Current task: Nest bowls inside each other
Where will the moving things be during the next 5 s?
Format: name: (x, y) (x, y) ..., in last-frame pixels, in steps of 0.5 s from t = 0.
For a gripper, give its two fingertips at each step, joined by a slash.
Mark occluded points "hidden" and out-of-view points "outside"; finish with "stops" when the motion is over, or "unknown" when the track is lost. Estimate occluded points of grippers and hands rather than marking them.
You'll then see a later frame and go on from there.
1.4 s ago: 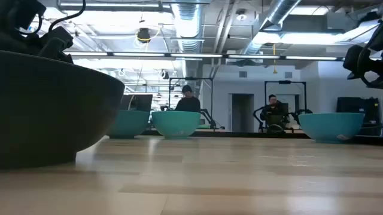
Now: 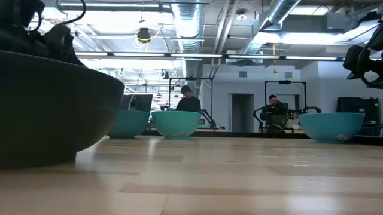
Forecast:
robot's left gripper: (97, 83)/(98, 80) (108, 44)/(108, 38) (114, 48)/(115, 43) (116, 53)/(117, 48) (117, 48)/(118, 43) (118, 51)/(119, 46) (119, 52)/(120, 47) (121, 33)/(121, 27) (119, 42)/(119, 38) (119, 52)/(119, 48) (119, 53)/(119, 50)
robot's right gripper: (349, 77)/(369, 85) (348, 77)/(368, 85) (341, 80)/(361, 82) (345, 86)/(368, 82) (344, 87)/(367, 82) (309, 66)/(325, 70) (300, 44)/(315, 55) (292, 43)/(306, 57) (299, 60)/(310, 62) (304, 96)/(316, 96) (296, 113)/(309, 113)

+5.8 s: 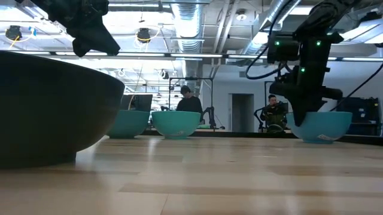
light blue bowl: (319, 127) (273, 118) (249, 121) (246, 123) (237, 123) (233, 123) stops
dark teal ribbed bowl: (125, 124) (125, 124) (125, 124) (125, 124) (125, 124) (125, 124) (125, 124) (125, 124) (132, 108) (145, 90) (189, 50)
robot's left gripper: (119, 54)/(120, 51) (118, 55)/(118, 52) (117, 55)/(118, 52) (112, 61)/(112, 57) (94, 75)/(91, 73) (107, 100)/(102, 102) (128, 106)/(125, 108) (122, 118)/(119, 119) (120, 121)/(120, 121) (144, 70)/(144, 70) (183, 37)/(183, 37)
robot's right gripper: (297, 127)/(301, 127) (246, 102)/(247, 102) (210, 115)/(213, 116) (181, 86)/(206, 104) (204, 66)/(226, 73) (232, 67)/(251, 67) (250, 48)/(266, 47) (272, 48)/(288, 48) (275, 46)/(291, 47) (290, 49)/(307, 46) (315, 65)/(334, 62)

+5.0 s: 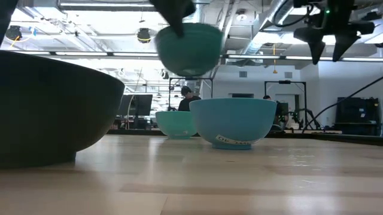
dark teal ribbed bowl: (189, 50) (233, 72) (240, 79) (237, 91) stops
robot's left gripper: (183, 37)/(183, 37) (234, 58)/(234, 58) (242, 70)/(243, 69) (241, 77)/(242, 76) (217, 47)/(218, 43) (201, 68)/(201, 68) (195, 96)/(196, 97) (197, 100)/(199, 101) (180, 100)/(181, 101) (176, 108)/(177, 109) (176, 114)/(176, 115)
robot's right gripper: (315, 65)/(334, 62) (324, 53)/(342, 55) (323, 51)/(341, 54) (323, 51)/(340, 54) (324, 52)/(341, 54) (325, 52)/(342, 54) (324, 54)/(342, 56) (328, 55)/(347, 56) stops

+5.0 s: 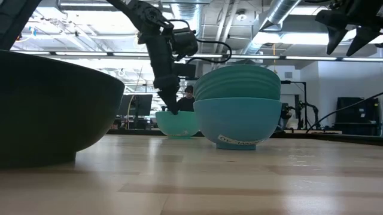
light blue bowl: (238, 123) (238, 123) (238, 123) (238, 123) (238, 123) (234, 123) (228, 123) (223, 123) (220, 123) stops
dark teal ribbed bowl: (237, 93) (237, 93) (237, 93) (237, 93) (237, 93) (234, 97) (228, 103) (222, 109) (220, 112) (220, 113) (217, 115)
mint green bowl: (180, 124) (174, 120) (179, 120) (192, 89) (206, 50) (213, 43) (215, 58) (217, 73) (219, 82) (221, 85) (218, 94)
robot's left gripper: (176, 114)/(176, 115) (172, 125)/(172, 125) (182, 112)/(182, 112) (185, 90)/(185, 90) (209, 16)/(209, 16) (229, 25)/(229, 25) (223, 63)/(223, 63) (219, 59)/(219, 59) (216, 62)/(216, 61) (225, 65)/(225, 65) (218, 88)/(218, 88)
robot's right gripper: (328, 55)/(348, 56) (326, 54)/(346, 56) (327, 54)/(346, 56) (330, 55)/(349, 56) (337, 57)/(356, 56) (341, 54)/(360, 56) (347, 50)/(366, 53) (337, 52)/(356, 54) stops

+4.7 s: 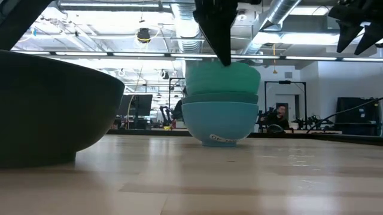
mint green bowl: (223, 85) (215, 99) stops
black bowl: (33, 107) (33, 107) (33, 107) (33, 107) (33, 107) (33, 107) (33, 107) (33, 107) (43, 106) (57, 105) (80, 103)
robot's left gripper: (227, 66)/(227, 66) (221, 79)/(221, 79) (199, 59)/(198, 59) outside outside outside outside (3, 81)/outside outside outside (53, 61)/(53, 61)
robot's right gripper: (339, 53)/(356, 55) (341, 54)/(359, 55) (342, 54)/(360, 55) (342, 54)/(359, 55) (347, 51)/(365, 54) (345, 51)/(363, 55) (322, 58)/(339, 60) (320, 59)/(339, 60) (315, 64)/(334, 64) stops

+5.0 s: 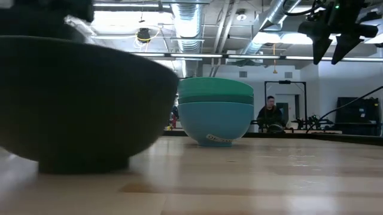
dark teal ribbed bowl: (215, 116) (215, 116) (215, 116) (212, 115) (208, 112) (211, 110) stops
black bowl: (80, 103) (86, 103) (89, 103) (89, 103) (89, 103) (89, 103) (89, 103) (89, 103) (89, 103) (89, 103) (70, 94)
black bowl: hidden (197, 43) (204, 61) (208, 82) (207, 89) (211, 89) stops
robot's left gripper: (46, 67)/(46, 67) (157, 41)/(157, 41) (201, 68)/(201, 68) (205, 87)/(205, 87) (196, 97)/(196, 97) (200, 67)/(200, 63) (157, 54)/(156, 49) (106, 64)/(102, 56) (92, 85)/(86, 75) (91, 98)/(88, 88) (91, 107)/(90, 106)
robot's right gripper: (315, 65)/(333, 64) (318, 64)/(335, 64) (331, 55)/(349, 57) (328, 55)/(345, 57) stops

